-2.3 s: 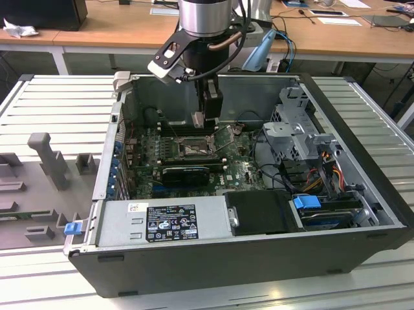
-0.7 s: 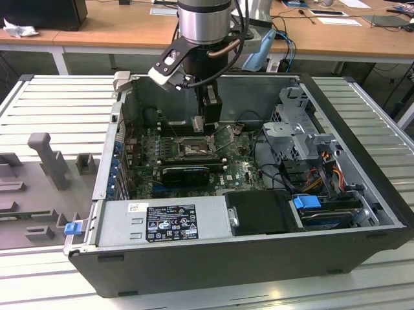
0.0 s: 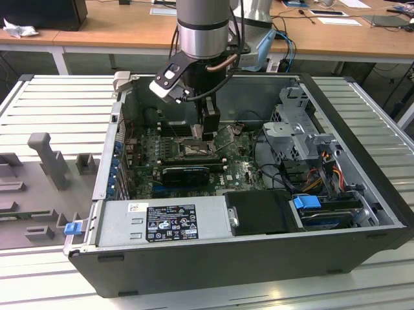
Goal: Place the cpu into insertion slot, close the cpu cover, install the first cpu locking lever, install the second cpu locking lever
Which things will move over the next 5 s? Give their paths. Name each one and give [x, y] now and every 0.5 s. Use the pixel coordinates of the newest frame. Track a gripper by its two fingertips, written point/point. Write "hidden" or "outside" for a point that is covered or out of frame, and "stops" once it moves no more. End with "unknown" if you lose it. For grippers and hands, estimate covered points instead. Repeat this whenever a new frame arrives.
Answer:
silver CPU chip: [202, 131] [202, 135] [201, 138] [200, 140] [199, 140] [199, 141] [198, 141] [197, 142] [196, 144] stops
gripper: [207, 141]/[203, 127] [206, 145]/[203, 131] [204, 148]/[202, 134] [204, 149]/[201, 135] [203, 148]/[201, 134] [202, 146]/[200, 133] [200, 147]/[198, 134] [197, 150]/[196, 137] [197, 153]/[196, 140] stops

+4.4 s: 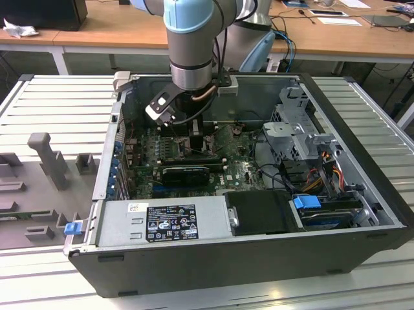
gripper: [197, 154]/[195, 141] [196, 154]/[195, 142] [196, 155]/[195, 141] [197, 154]/[195, 139] [197, 150]/[196, 140] [196, 147]/[196, 141] [196, 142]/[196, 142] [196, 141]/[196, 140] [197, 140]/[196, 140] [200, 140]/[200, 139] [200, 139]/[200, 138]

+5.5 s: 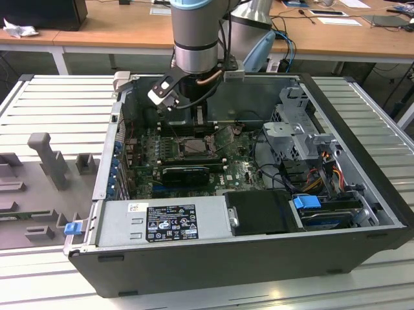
gripper: [200, 138]/[200, 138] [200, 138]/[200, 137] [200, 137]/[200, 137] [200, 136]/[200, 136] [200, 133]/[200, 133] [201, 132]/[201, 132] [203, 132]/[203, 132] [204, 130]/[204, 130] [206, 130]/[206, 130] stops

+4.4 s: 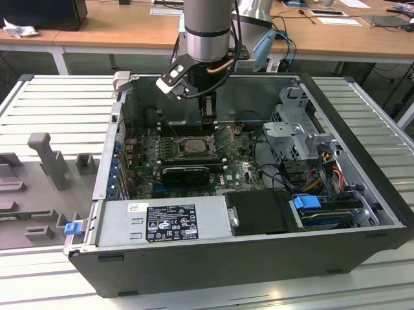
gripper: [206, 130]/[206, 130] [207, 130]/[207, 130] [208, 130]/[208, 130] [210, 129]/[210, 129] [214, 129]/[214, 129] [219, 129]/[219, 129] [224, 129]/[224, 129] [230, 129]/[229, 129] [232, 130]/[232, 130] [238, 131]/[238, 131] [240, 133]/[240, 133]

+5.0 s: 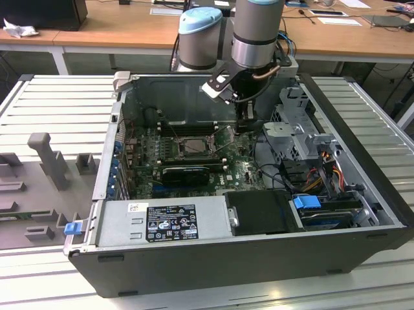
metal CPU socket cover: [223, 138] [222, 138] [222, 138] [221, 137] [220, 137] [220, 136] [219, 136] [218, 136] [216, 135] [214, 135] [211, 134]
gripper: [240, 133]/[240, 133] [239, 135]/[239, 135] [236, 135]/[236, 135] [235, 135]/[235, 135] [234, 135]/[234, 135] [233, 135]/[233, 135] [232, 135]/[232, 135] [231, 135]/[231, 135] [228, 135]/[228, 135] [225, 135]/[225, 135] [218, 135]/[218, 135]

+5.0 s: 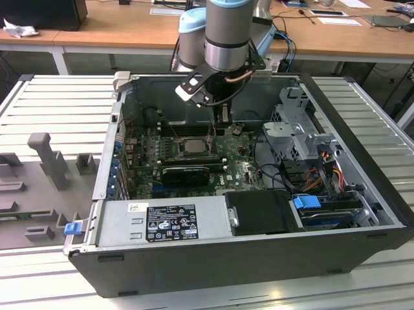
metal CPU socket cover: [211, 134] [202, 141] [196, 145] stops
gripper: [218, 135]/[218, 135] [211, 136]/[211, 136] [204, 141]/[204, 140] [200, 141]/[200, 141] [197, 141]/[197, 141] [197, 141]/[197, 140] [197, 140]/[197, 140] [197, 136]/[197, 136] [197, 133]/[197, 133] stops

